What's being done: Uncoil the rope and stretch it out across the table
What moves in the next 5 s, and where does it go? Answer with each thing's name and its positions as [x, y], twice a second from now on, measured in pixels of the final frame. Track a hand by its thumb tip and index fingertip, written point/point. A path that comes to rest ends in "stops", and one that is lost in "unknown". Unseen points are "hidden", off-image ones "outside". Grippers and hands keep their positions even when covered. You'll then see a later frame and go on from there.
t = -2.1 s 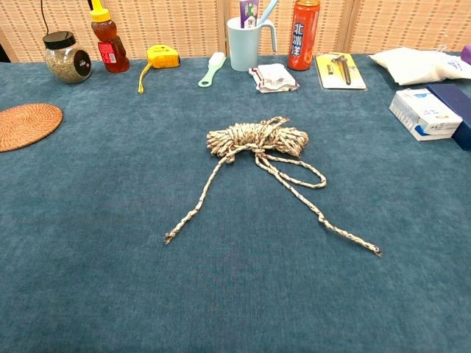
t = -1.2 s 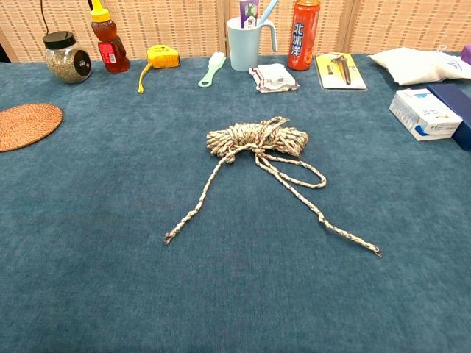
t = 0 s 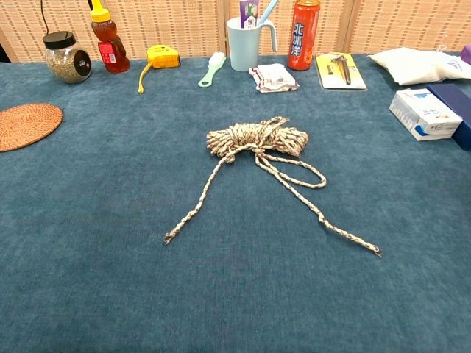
right robot hand: outside [436, 145]/[386, 77] [375, 180]/[314, 85] [350, 207]/[291, 117] [336, 227]/[278, 141] [335, 238]/[276, 154] [355, 226]/[300, 147] [385, 197]/[336, 124] [393, 183]/[353, 124] [389, 177]/[359, 138] [366, 178]/[353, 159]

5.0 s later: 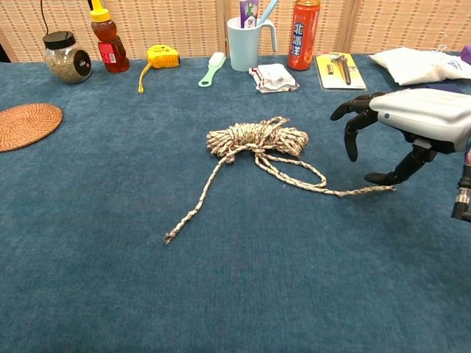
right robot hand: [366, 178]/[353, 159] [378, 174]/[364, 158] [383, 190]/[371, 174] [384, 192]/[375, 180] [382, 192]/[378, 182] [382, 192]/[380, 184] [381, 191]/[380, 185] [381, 188]/[380, 182] [379, 184]/[378, 178] [378, 181]/[376, 174] [378, 177]/[376, 171]

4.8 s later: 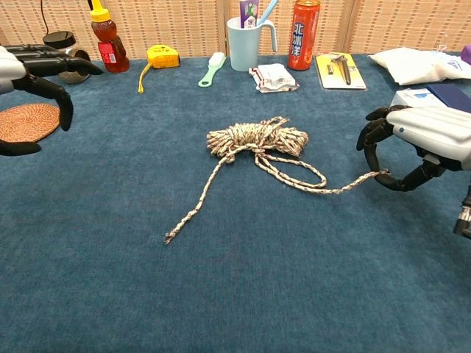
left robot hand: [38, 148]/[65, 128] [100, 175]/[126, 159] [148, 189]/[173, 178] [173, 195]/[198, 186] [183, 200]/[207, 191] [191, 201]/[213, 194] [199, 201]/[218, 195] [201, 202]/[219, 196] [202, 203]/[210, 200] [199, 202]/[205, 199] [197, 198]/[202, 194]
right robot hand: [377, 177]/[375, 171] [379, 177]/[378, 171] [384, 177]/[383, 171] [388, 176]/[387, 170] [390, 175]/[388, 168] [390, 175]/[389, 168] [393, 174]/[391, 168] stops

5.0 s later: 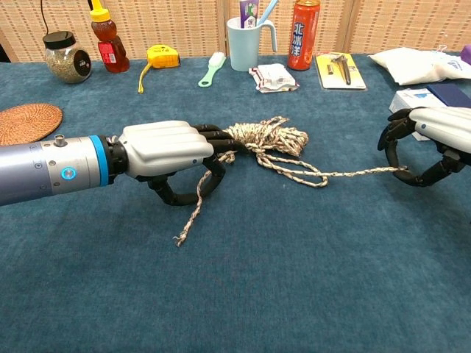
braided beige rope bundle: [266, 149] [262, 146] [237, 144] [204, 141] [188, 137] [187, 134] [192, 133] [196, 133] [197, 137] [197, 140] [197, 140]
left robot hand: [197, 198]/[202, 194] [164, 159]/[171, 155] [122, 125]/[128, 120] [74, 97]/[80, 92] [33, 77]/[39, 72] [3, 59]/[5, 52] [0, 35]/[0, 28] [58, 38]/[63, 32] [106, 67]/[134, 30] [112, 89]/[156, 25] outside
right robot hand: [395, 173]/[394, 166] [404, 151]/[402, 144] [418, 125]/[417, 118] [447, 101]/[445, 93] [470, 93]/[470, 85] [470, 92]/[470, 84] [470, 88]/[470, 81] [470, 72]/[468, 64] [425, 85]/[406, 42] [412, 103]/[380, 24] outside

